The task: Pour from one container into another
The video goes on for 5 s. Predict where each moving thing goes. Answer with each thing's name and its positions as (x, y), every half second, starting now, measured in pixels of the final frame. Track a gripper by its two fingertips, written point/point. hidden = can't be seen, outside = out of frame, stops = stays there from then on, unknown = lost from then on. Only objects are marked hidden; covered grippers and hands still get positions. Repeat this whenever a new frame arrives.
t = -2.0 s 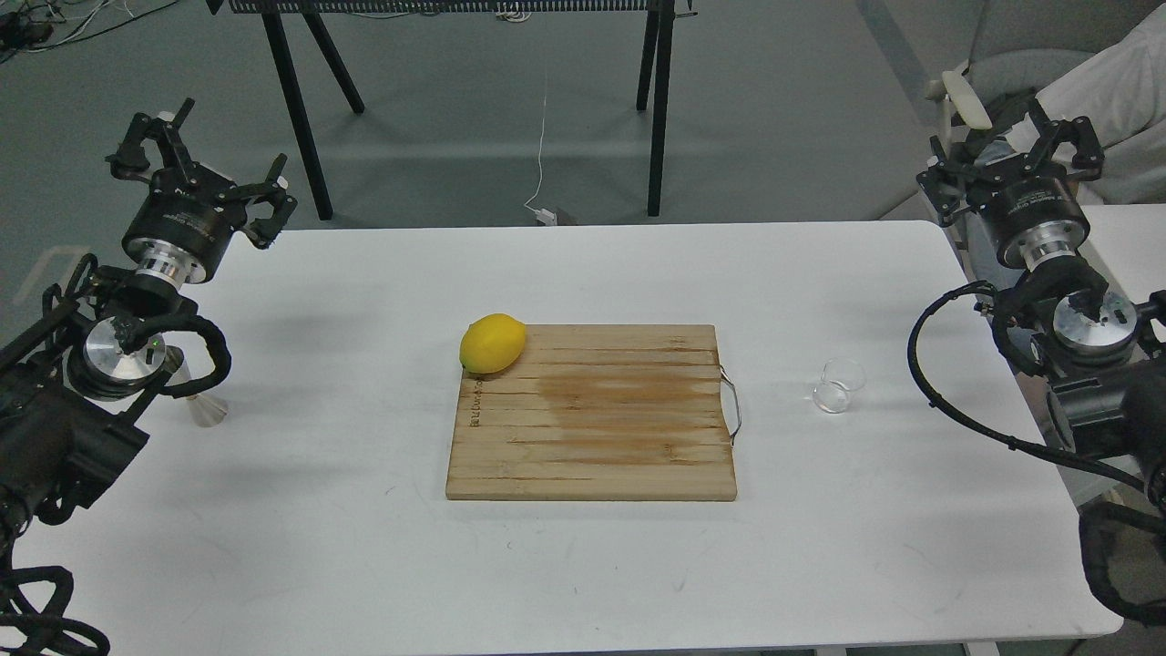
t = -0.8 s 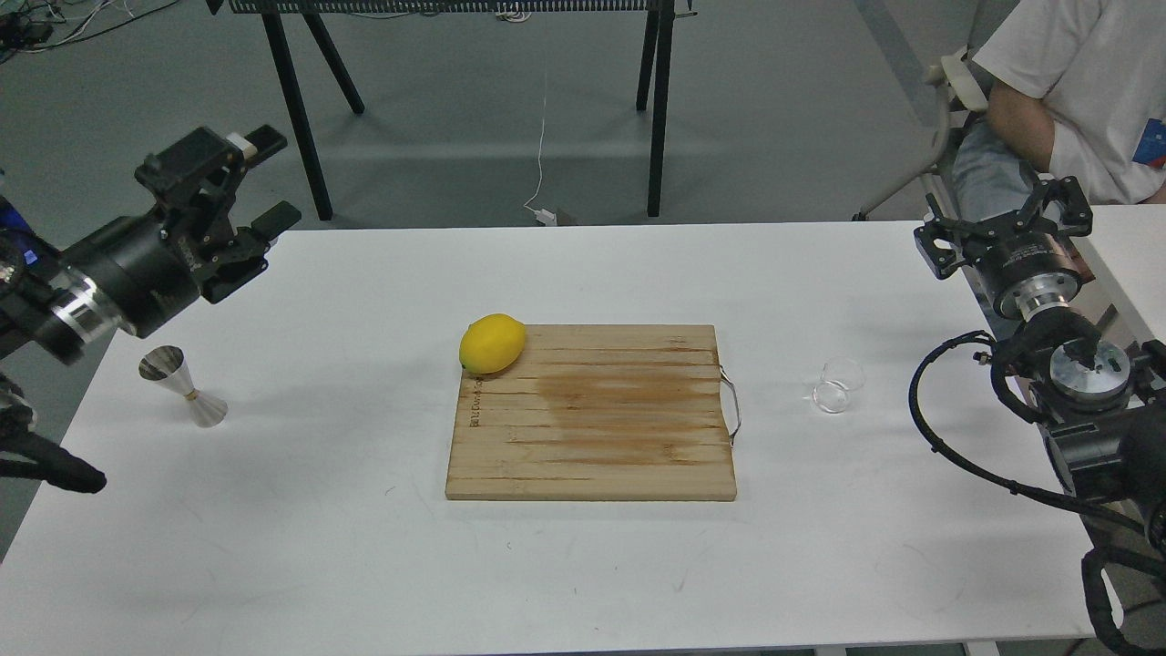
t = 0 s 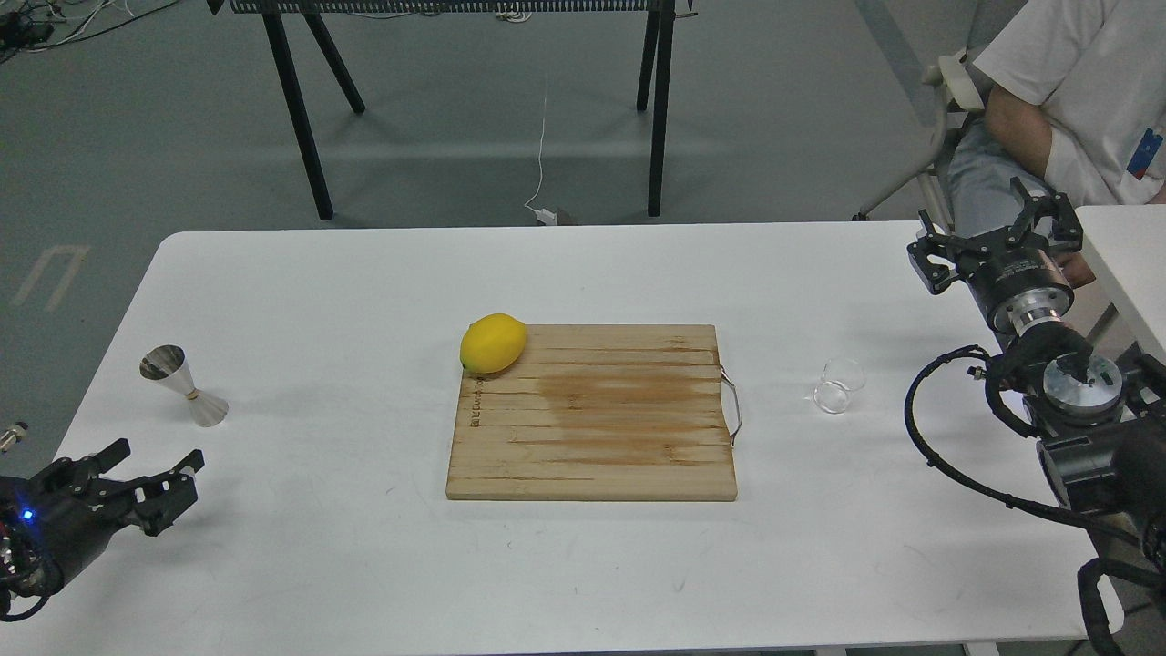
steel jigger: (184, 384) (184, 384) (184, 384) (186, 358) (190, 309) (302, 188) (504, 289) (613, 356) (598, 357) (598, 362) (582, 385)
robot's left gripper: (201, 459)/(133, 447) (208, 408)/(145, 402) (211, 384)/(171, 380) (213, 384)/(195, 382) (203, 365)/(198, 364) (313, 181)/(308, 179) (565, 298)/(563, 294) (626, 368)/(623, 365) (608, 368)/(603, 363) (610, 376)/(600, 365) (618, 403)/(592, 375)
robot's right gripper: (1013, 183)/(928, 212) (1014, 185)/(929, 214) (1014, 190)/(930, 218) (1014, 190)/(929, 219) (1013, 190)/(929, 218) (1050, 180)/(961, 209) (1076, 183)/(985, 212) stops

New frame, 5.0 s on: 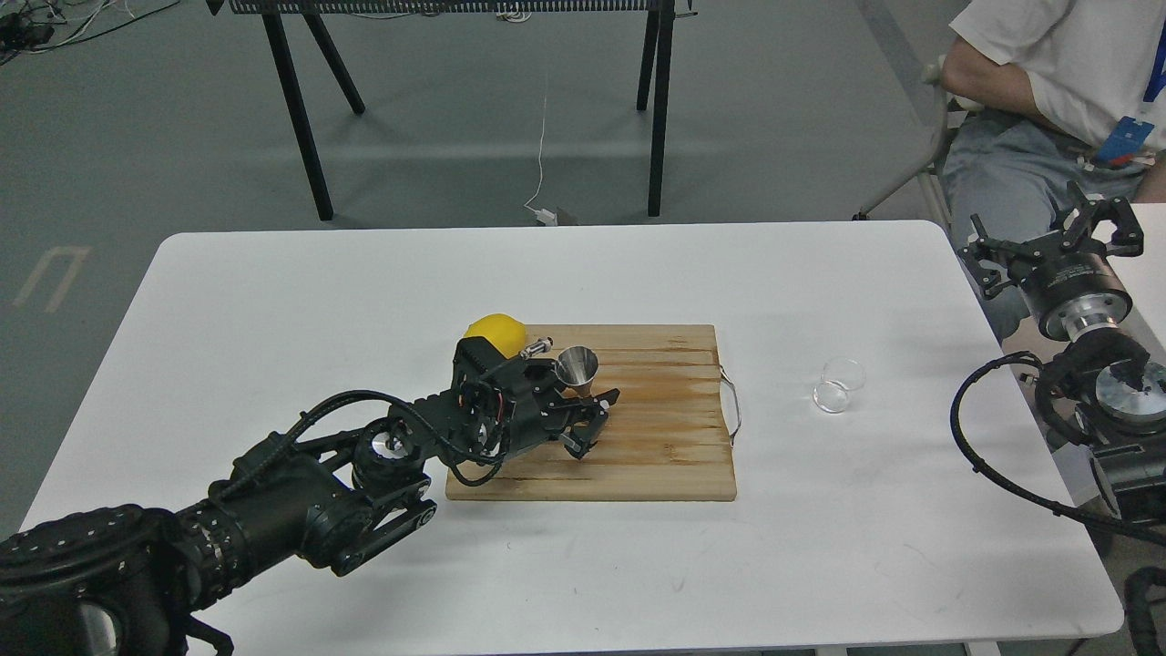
robot's left gripper: (618, 403)/(592, 375) (625, 407)/(592, 371) (583, 409)/(549, 368) (510, 342)/(469, 306) (386, 127)/(381, 177) (228, 98)/(306, 159) (224, 100)/(304, 160) (227, 104)/(307, 163) (231, 109)/(310, 168) (246, 115)/(323, 173) (252, 120)/(328, 178)
robot's right gripper: (1070, 186)/(981, 216) (1071, 186)/(981, 216) (1072, 188)/(982, 218) (1080, 204)/(990, 233) (1057, 212)/(964, 247) (1006, 305)/(922, 330) (916, 327)/(839, 342) (928, 356)/(854, 364) (907, 377)/(836, 389) (904, 379)/(834, 393) (879, 379)/(814, 393)

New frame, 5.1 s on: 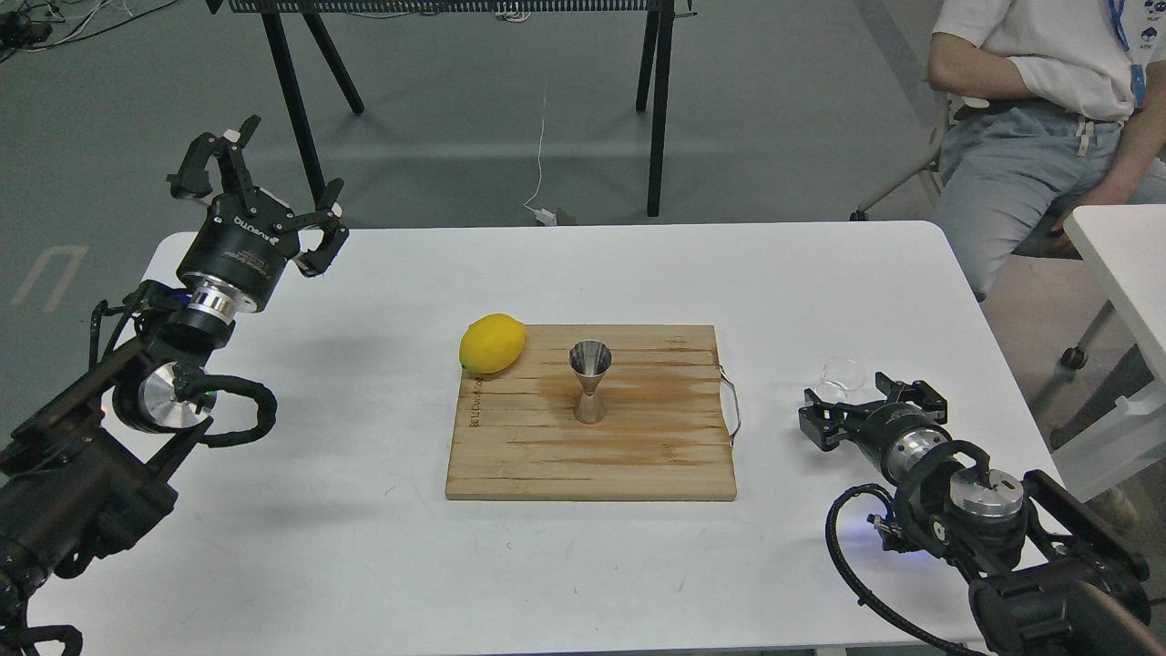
small clear glass cup: (838, 386) (838, 386) (838, 386) (838, 386) (838, 386) (838, 386) (835, 385) (817, 366) (781, 323) (692, 285) (627, 291)
robot's right gripper: (878, 378)/(813, 392) (871, 367)/(812, 380) (857, 361)/(800, 374) (860, 371)/(802, 385) (857, 371)/(805, 383) (859, 379)/(809, 390) (846, 375)/(810, 384) (830, 342)/(796, 353) (788, 302)/(756, 316) (697, 259)/(668, 284) (629, 264)/(605, 295)

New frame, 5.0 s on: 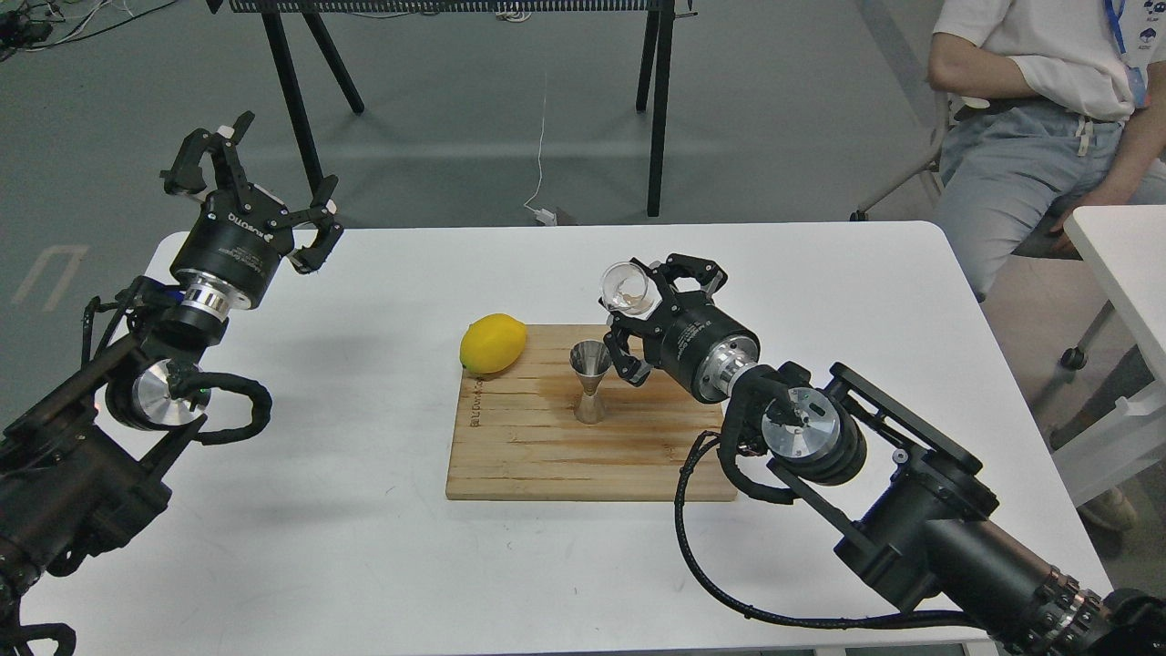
small clear glass cup: (629, 292) (616, 284) (606, 297) (598, 309) (597, 303) (599, 313) (614, 309) (611, 306) (596, 304) (585, 306) (586, 295)
robot's right gripper: (634, 264)/(609, 295) (623, 252)/(603, 285) (608, 272)/(595, 306) (601, 273)/(593, 307) (600, 269)/(596, 303) (592, 276)/(593, 308) (616, 271)/(619, 302) (610, 266)/(613, 297) (591, 271)/(595, 302) stops

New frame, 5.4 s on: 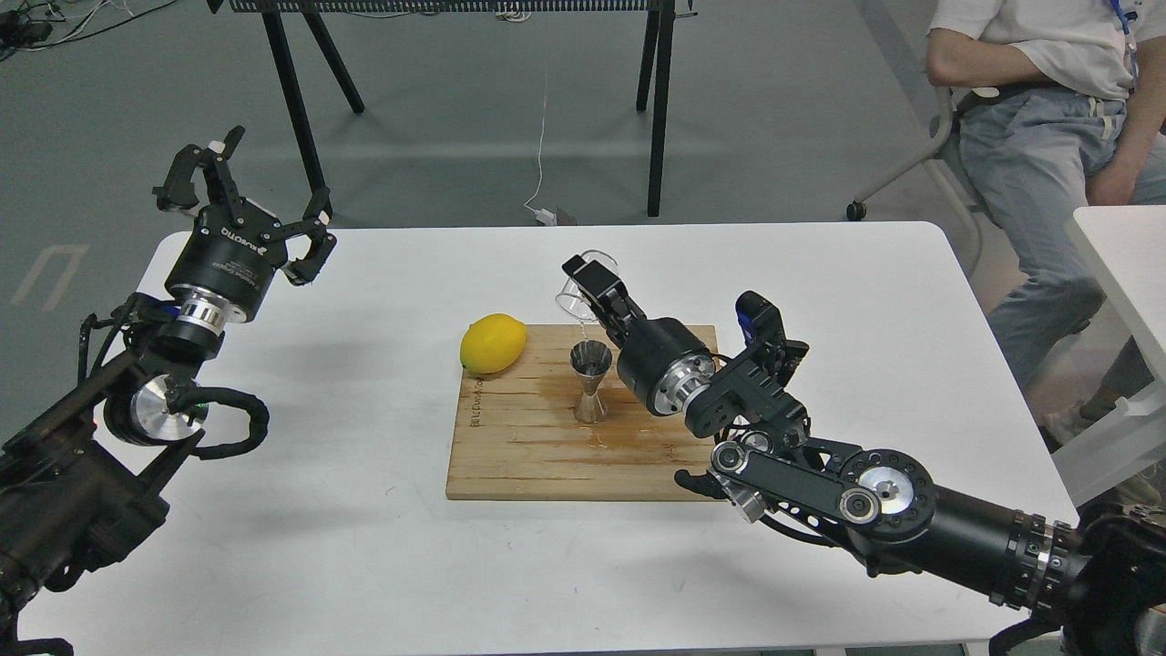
small clear glass cup: (587, 286) (634, 279) (696, 266) (768, 281) (832, 334) (874, 374) (868, 387) (866, 391) (858, 392) stops
robot's right gripper: (572, 262)/(586, 288) (597, 266)/(613, 289) (685, 222)/(683, 256) (793, 249)/(765, 278) (870, 329)/(837, 343) (880, 357)/(847, 365) (877, 378)/(843, 383) (878, 381)/(838, 387) (883, 380)/(821, 390) (894, 350)/(828, 364) (986, 200)/(900, 234)

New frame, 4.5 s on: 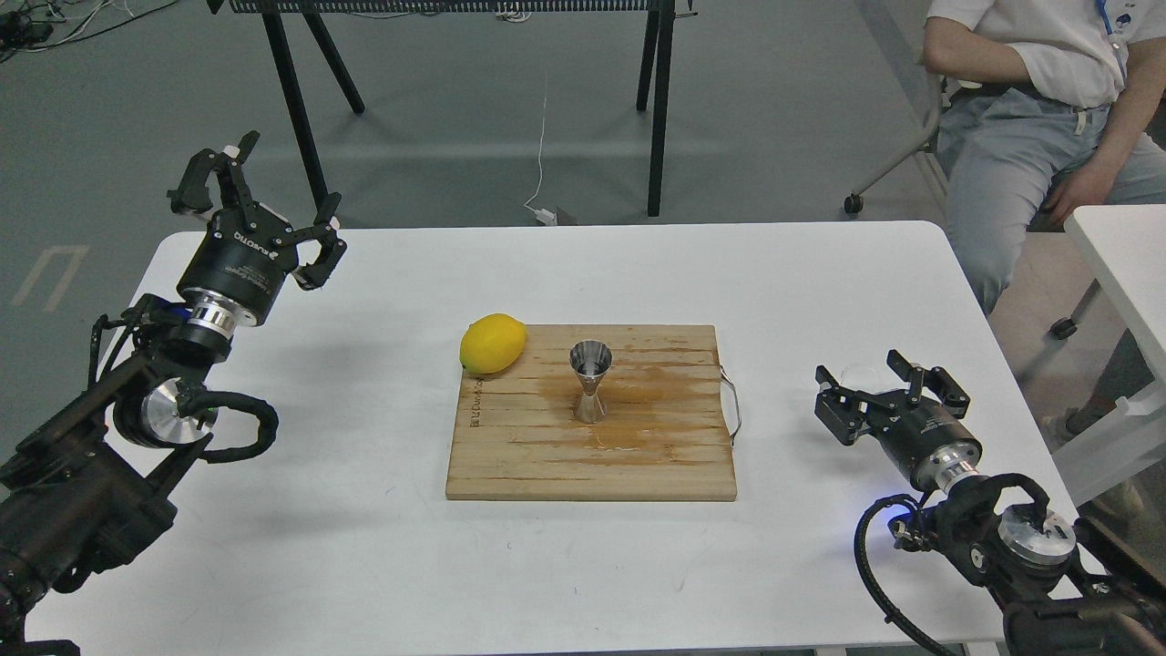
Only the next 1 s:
robot's right gripper: (896, 346)/(830, 361) (988, 195)/(902, 231) (1018, 129)/(927, 159)

